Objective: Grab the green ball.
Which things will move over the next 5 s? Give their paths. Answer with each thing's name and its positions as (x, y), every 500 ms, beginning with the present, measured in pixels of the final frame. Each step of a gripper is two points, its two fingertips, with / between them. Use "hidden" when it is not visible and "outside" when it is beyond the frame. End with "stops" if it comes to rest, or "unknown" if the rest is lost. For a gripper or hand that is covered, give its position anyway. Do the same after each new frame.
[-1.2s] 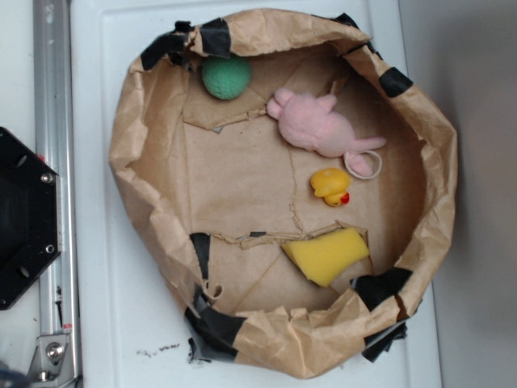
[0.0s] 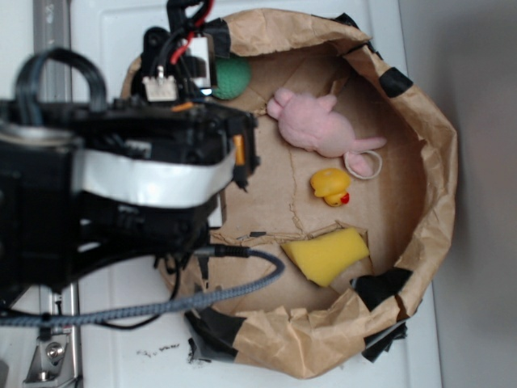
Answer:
robot's right gripper: (206, 72)/(216, 173) (211, 72)/(220, 172) (286, 76)/(268, 152) (257, 67)/(231, 140) (247, 43)/(223, 116) (260, 45)/(232, 112) (257, 51)/(228, 115) (243, 62)/(215, 120) (224, 63)/(208, 103) (237, 98)/(227, 121) (257, 101)/(237, 144)

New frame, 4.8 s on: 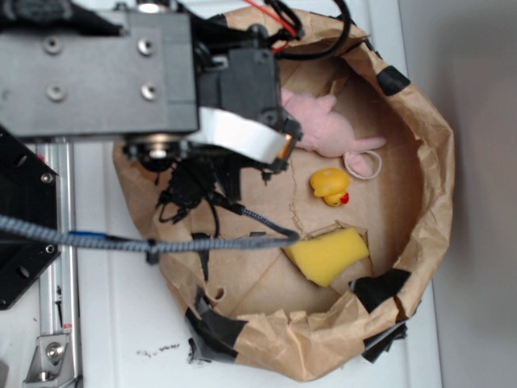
green crocheted ball: hidden hidden hidden (248, 64) (255, 58) hidden hidden hidden hidden (304, 120) (329, 177)
pink plush bunny: (321, 129) (321, 129) (321, 129) (321, 129) (321, 129) (321, 129) (321, 129) (321, 129) (321, 129) (340, 156) hidden
robot's right gripper: (251, 106)/(238, 136) (259, 95)/(227, 161) (236, 74)/(201, 138) (228, 35)/(195, 99) (243, 24)/(212, 88) (252, 15)/(223, 81) (264, 19)/(243, 75) (264, 32)/(255, 62) (260, 40)/(253, 61) (278, 79)/(271, 101) (313, 149)/(308, 175)

